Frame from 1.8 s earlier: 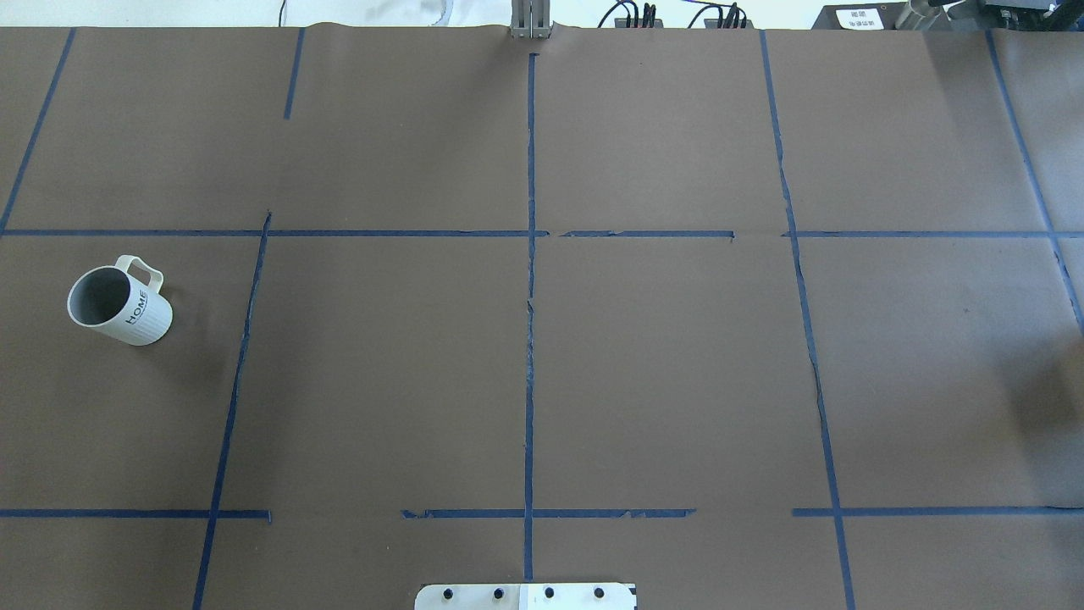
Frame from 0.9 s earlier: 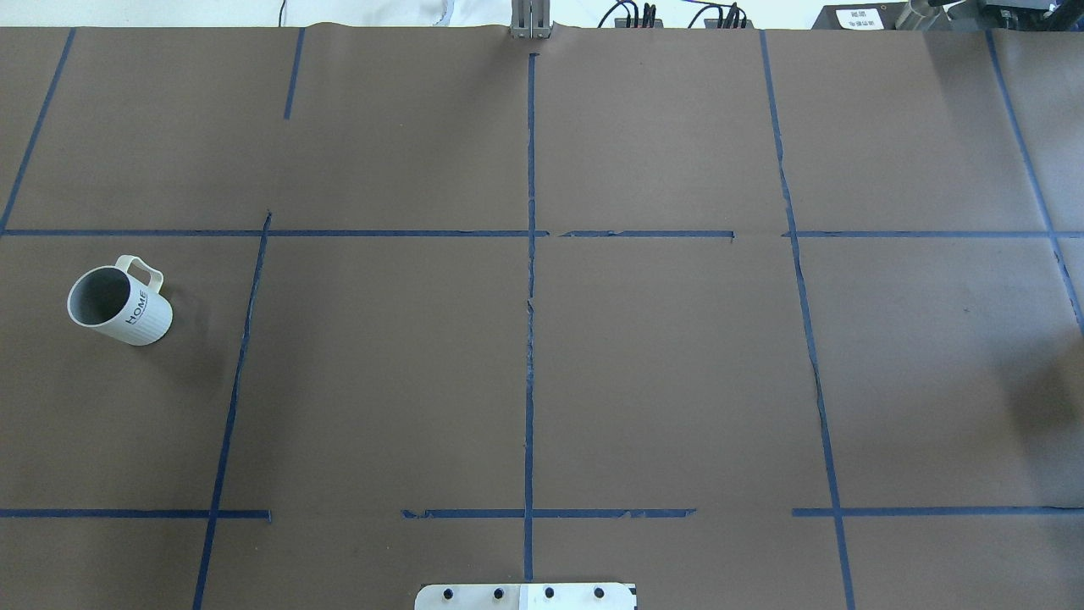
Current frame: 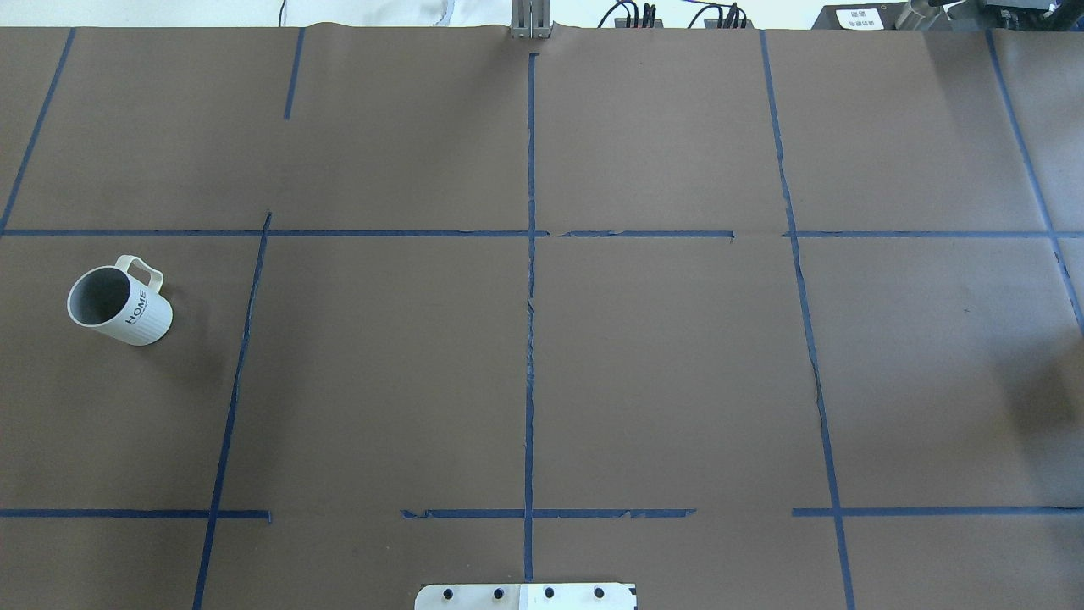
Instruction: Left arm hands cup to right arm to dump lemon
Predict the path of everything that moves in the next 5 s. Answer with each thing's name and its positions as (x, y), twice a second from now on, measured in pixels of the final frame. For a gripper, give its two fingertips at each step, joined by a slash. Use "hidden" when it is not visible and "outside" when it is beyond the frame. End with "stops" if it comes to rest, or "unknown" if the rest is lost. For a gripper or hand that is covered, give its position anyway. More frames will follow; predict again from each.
white mug: (120, 303) (120, 303) (120, 303) (120, 303) (157, 286) (200, 267) (342, 241) (489, 225) (542, 209) (561, 213) (573, 223)
yellow-green lemon: hidden hidden hidden hidden hidden hidden hidden (501, 234) (540, 216) (559, 219) (570, 230)
robot's left gripper: outside outside outside/(49, 309) (46, 313)/(112, 310) (78, 315)/(115, 314) (156, 280)/(158, 280) (311, 249)/(313, 248) (460, 245)/(463, 243) (521, 224)/(523, 222) (539, 223)/(542, 221) (546, 236)/(548, 234)
robot's right gripper: outside outside outside outside outside outside (1039, 243)/(1082, 223) (893, 208)/(947, 187) (770, 219)/(830, 201) (634, 279)/(702, 257) (576, 306)/(645, 277)

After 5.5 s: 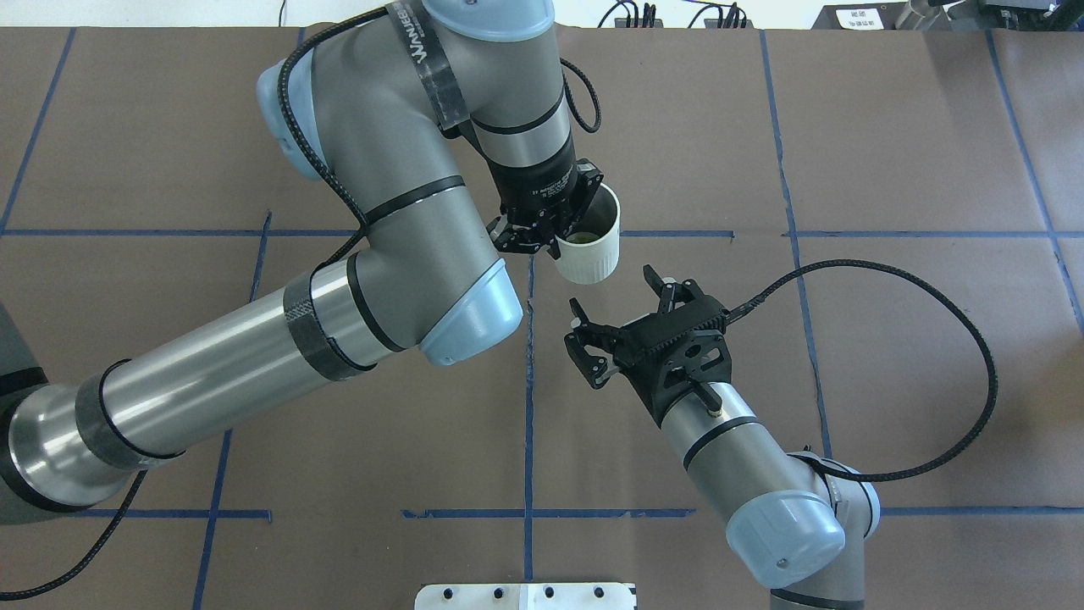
white mug: (586, 234) (604, 258) (611, 267) (610, 274) (615, 276) (718, 259) (921, 244) (1065, 261) hidden hidden hidden
yellow-green lemon: (583, 241) (601, 264) (608, 274) (610, 279) (613, 283) (712, 272) hidden hidden hidden hidden hidden
robot's left gripper: (556, 251)/(559, 249) (574, 278)/(576, 276) (582, 288)/(585, 286) (580, 298)/(587, 293) (546, 316)/(608, 272) (495, 297)/(568, 244) (486, 292)/(558, 239) stops
robot's right gripper: (575, 303)/(643, 273) (575, 305)/(644, 273) (576, 305)/(644, 274) (576, 299)/(636, 271) (583, 300)/(643, 273) (671, 287)/(733, 264) (886, 256)/(946, 250) outside outside outside outside

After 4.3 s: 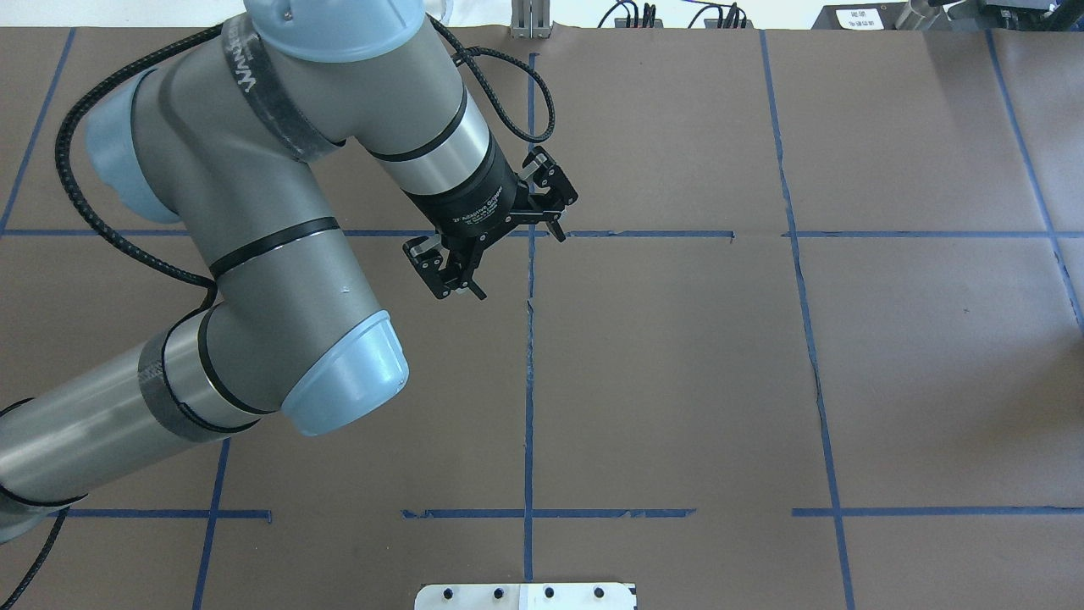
white mug: hidden hidden hidden hidden hidden hidden (1013, 241) (898, 218) (778, 212) (675, 227) (609, 257)
robot's left gripper: (485, 290)/(556, 238) (486, 290)/(557, 237) (485, 290)/(557, 237) (482, 285)/(554, 231) (481, 282)/(553, 229) (481, 282)/(552, 229) (480, 282)/(551, 228) (479, 276)/(550, 223) (480, 264)/(551, 212) (496, 247)/(567, 196) (513, 251)/(585, 202)
robot's right gripper: outside outside outside outside outside outside (1018, 225)/(976, 254) (863, 194)/(869, 217) (739, 200)/(779, 210) (620, 254)/(677, 250) (570, 274)/(630, 263)

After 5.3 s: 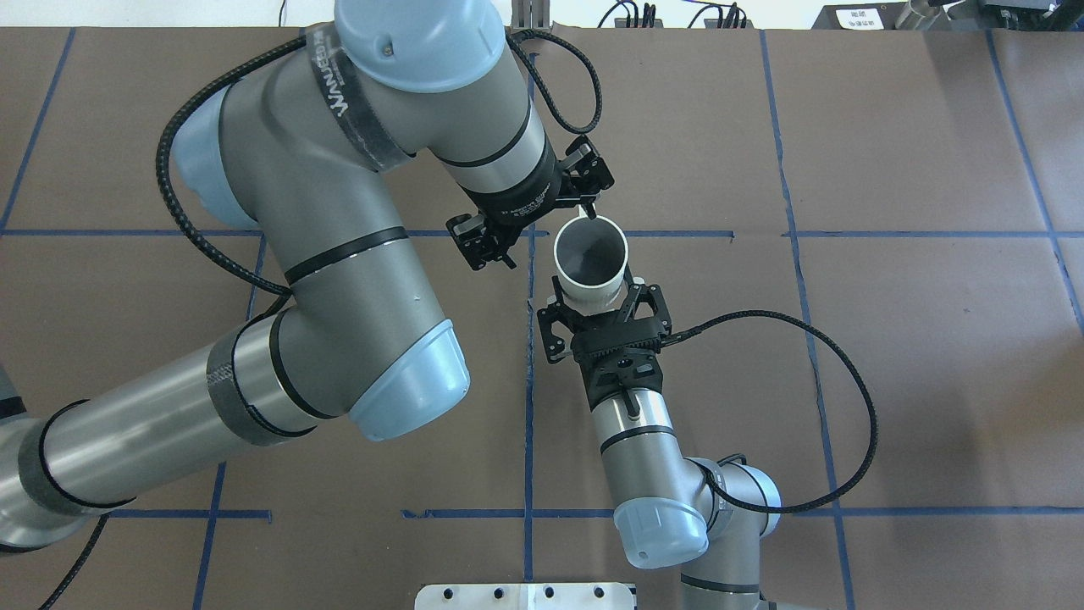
white mug: (591, 264) (582, 269) (581, 273) (581, 277) (577, 266) (575, 246) (449, 225) (301, 233) (146, 276) (78, 313) (69, 332)
robot's left gripper: (515, 259)/(587, 214) (520, 283)/(592, 243) (519, 288)/(584, 254) (519, 289)/(575, 260) (543, 278)/(546, 277) (540, 266)/(544, 264) (428, 232)/(432, 230) (231, 222)/(235, 222) (84, 274)/(87, 274) (40, 315)/(43, 315) (1, 333)/(29, 331)
robot's right gripper: (559, 279)/(620, 265) (552, 281)/(614, 264) (552, 286)/(614, 268) (550, 291)/(614, 273) (546, 302)/(618, 281) (566, 322)/(635, 300) (582, 324)/(651, 301) (633, 310)/(702, 283) (713, 264)/(781, 235) (804, 238)/(869, 208) (886, 214)/(951, 189)

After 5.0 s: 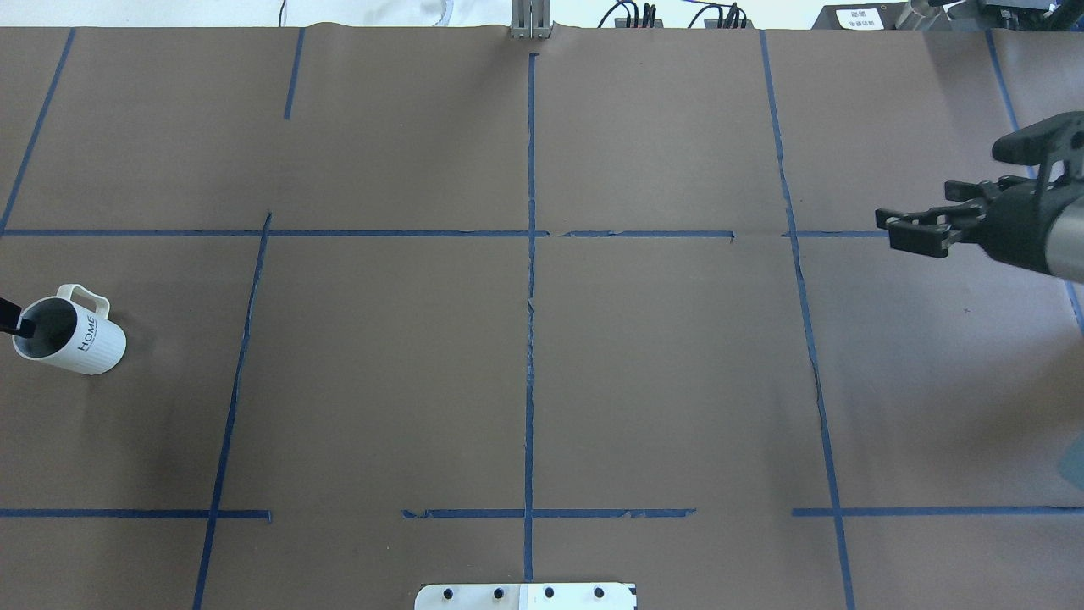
robot's left gripper: (4, 333)/(30, 332) outside outside outside outside outside outside outside outside stops
robot's right gripper: (880, 217)/(944, 191) (1037, 181)/outside outside outside outside outside outside outside outside stops

